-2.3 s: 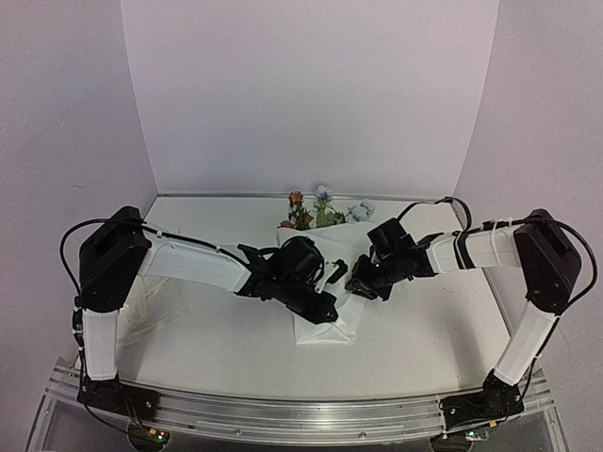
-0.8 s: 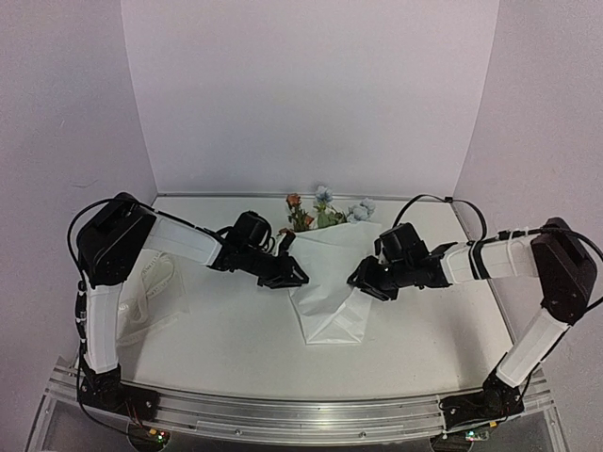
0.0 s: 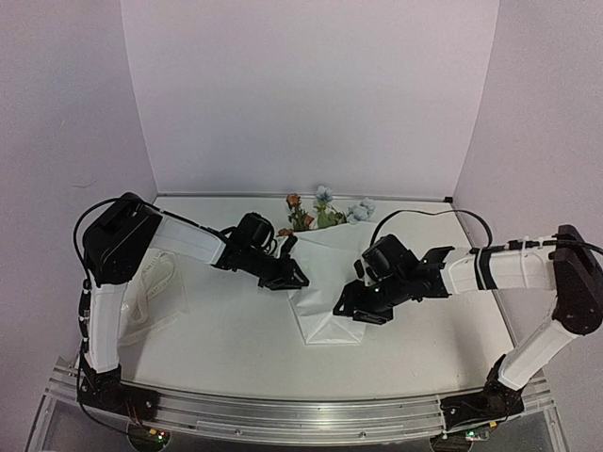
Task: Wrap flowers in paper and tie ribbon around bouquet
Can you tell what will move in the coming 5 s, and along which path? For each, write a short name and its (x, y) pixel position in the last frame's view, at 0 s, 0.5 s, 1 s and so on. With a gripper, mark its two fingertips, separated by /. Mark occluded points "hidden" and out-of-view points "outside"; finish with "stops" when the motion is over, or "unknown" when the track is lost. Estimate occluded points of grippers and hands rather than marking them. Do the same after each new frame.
left gripper: (302, 288)/(309, 283) (302, 290)/(309, 286) (301, 290)/(309, 286) (299, 290)/(307, 286) (295, 289)/(304, 286) (293, 291)/(302, 287) (306, 316)/(313, 312) (312, 333)/(318, 331) (312, 333)/(318, 331) (311, 332)/(317, 329) (303, 320)/(310, 317)
right gripper: (334, 314)/(353, 320) (326, 310)/(346, 317) (324, 304)/(344, 315) (330, 311)/(346, 320) (337, 321)/(348, 328) (345, 330)/(350, 334) (345, 330)/(350, 334) (344, 327)/(349, 332) (342, 314)/(351, 322) (321, 322)/(329, 326) (322, 327)/(328, 332)

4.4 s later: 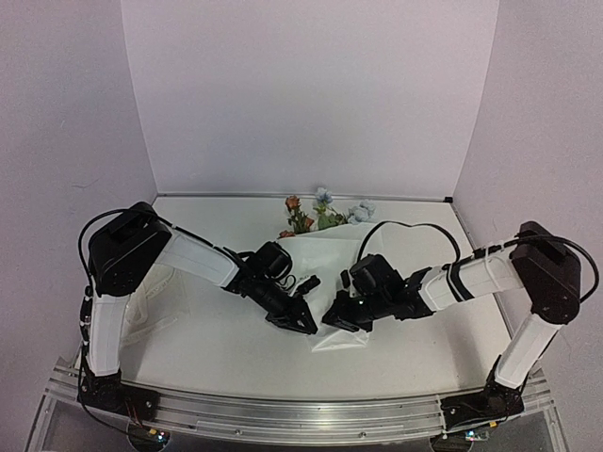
left gripper: (312, 333)/(318, 331) (304, 322)/(310, 318) (296, 302)/(302, 298) (286, 271)/(292, 266) (283, 257)/(289, 252) (292, 272)/(298, 267) (300, 287)/(306, 283) (316, 326)/(322, 322) (316, 343)/(321, 339) stops
right gripper: (321, 321)/(329, 325) (322, 326)/(328, 331) (322, 330)/(328, 335) (322, 330)/(327, 335) (326, 328)/(333, 332) (339, 323)/(353, 326) (353, 318)/(372, 320) (356, 315)/(380, 320) (338, 323)/(346, 326) (317, 324)/(324, 328) (320, 330)/(326, 334)

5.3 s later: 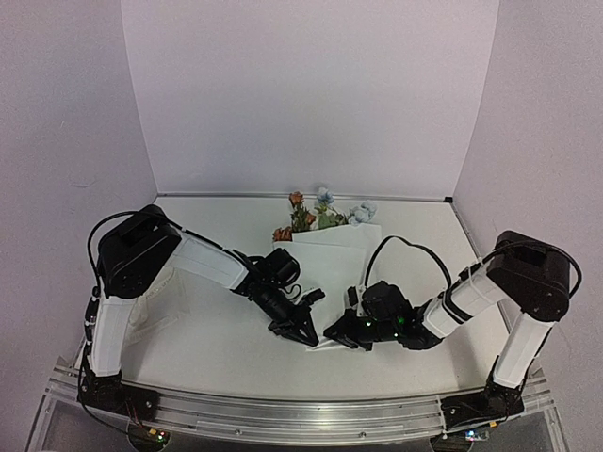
flower bouquet in white paper: (329, 269) (329, 269) (329, 269) (329, 269) (329, 269) (330, 268) (332, 266) (334, 264) (334, 263) (328, 258) (322, 253)
left gripper: (313, 347)/(318, 343) (313, 347)/(318, 343) (313, 347)/(318, 343) (313, 347)/(318, 343) (313, 346)/(318, 342) (304, 327)/(312, 323) (293, 302)/(305, 297) (282, 277)/(297, 271) (231, 273)/(246, 264) (267, 279)/(278, 273) (300, 286)/(308, 281)
right gripper: (323, 334)/(329, 339) (337, 334)/(343, 339) (343, 332)/(349, 337) (349, 332)/(355, 337) (352, 332)/(360, 337) (354, 327)/(369, 333) (355, 322)/(379, 328) (357, 316)/(389, 322) (358, 297)/(388, 308) (350, 281)/(379, 293) (342, 267)/(370, 280)

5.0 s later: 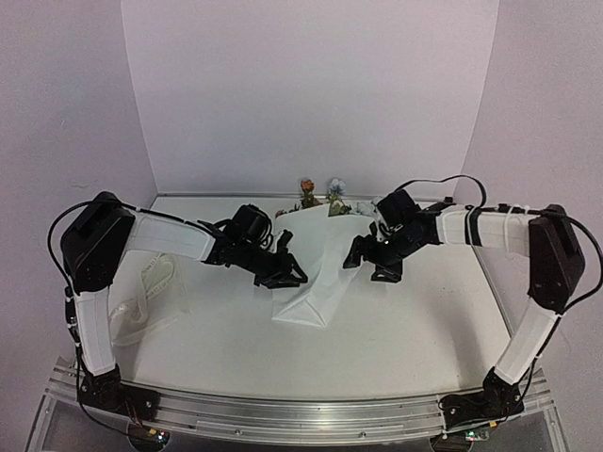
left gripper: (300, 285)/(308, 281) (305, 296)/(312, 292) (311, 307)/(317, 303) (310, 317)/(316, 313) (293, 319)/(298, 313) (279, 313)/(284, 307) (277, 298)/(284, 293) (272, 295)/(279, 291) (217, 276)/(231, 266) (188, 267)/(203, 257) (174, 265)/(187, 256)
right gripper: (343, 266)/(371, 280) (331, 277)/(350, 288) (318, 288)/(330, 296) (322, 296)/(328, 300) (325, 298)/(330, 300) (324, 291)/(337, 296) (326, 285)/(355, 295) (333, 291)/(358, 297) (334, 287)/(358, 291) (341, 285)/(367, 288) (352, 284)/(380, 286)

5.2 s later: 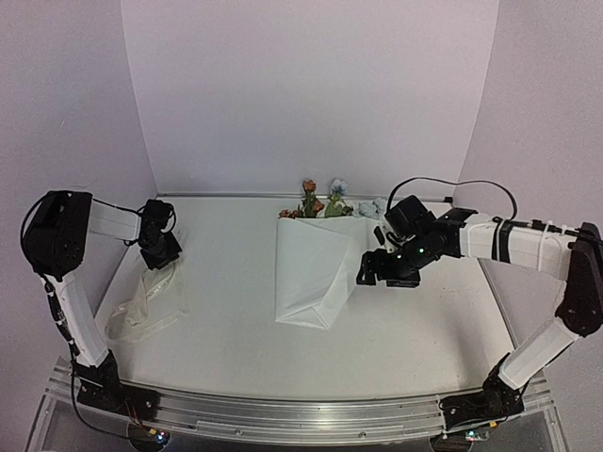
cream printed ribbon: (148, 301) (184, 299) (256, 306) (291, 313) (294, 321) (296, 328) (295, 327) (294, 326) (291, 325) (288, 323) (284, 320)
left gripper: (168, 265)/(180, 256) (227, 267)/(235, 262) (303, 281)/(310, 276) (319, 282)/(325, 277) (282, 271)/(289, 267) (250, 262)/(257, 258) (248, 260)/(254, 257) (246, 259)/(252, 256) (245, 262)/(250, 259) (238, 264)/(243, 261) (220, 259)/(225, 256)
right gripper: (357, 283)/(386, 285) (374, 287)/(403, 290) (391, 293)/(422, 300) (385, 301)/(414, 310) (358, 311)/(380, 321) (332, 321)/(347, 331) (306, 326)/(319, 335) (280, 332)/(292, 338) (266, 333)/(275, 338) (272, 328)/(278, 332) (295, 318)/(301, 323)

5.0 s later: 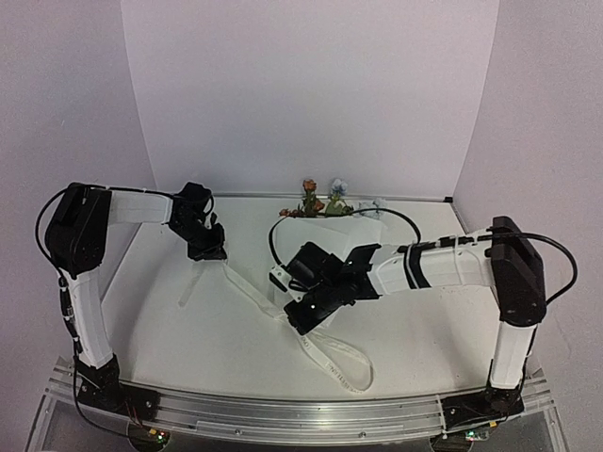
cream printed ribbon: (284, 320) (288, 318) (283, 256) (297, 268) (310, 320) (319, 327) stops
left gripper: (222, 260)/(227, 257) (185, 246)/(191, 242) (153, 206)/(159, 201) (153, 245)/(160, 240) (161, 302)/(170, 294) (161, 309)/(179, 295) (177, 286)/(199, 270) (228, 278)/(246, 266) (262, 270)/(274, 262) (275, 270)/(286, 264) (281, 268)/(290, 263)
right gripper: (289, 321)/(295, 326) (377, 275)/(382, 283) (441, 250)/(445, 256) (457, 270)/(461, 275) (457, 307)/(468, 309) (453, 312)/(479, 309) (425, 300)/(458, 300) (357, 281)/(390, 290) (335, 261)/(363, 278) (330, 258)/(359, 278) (331, 264)/(350, 274)

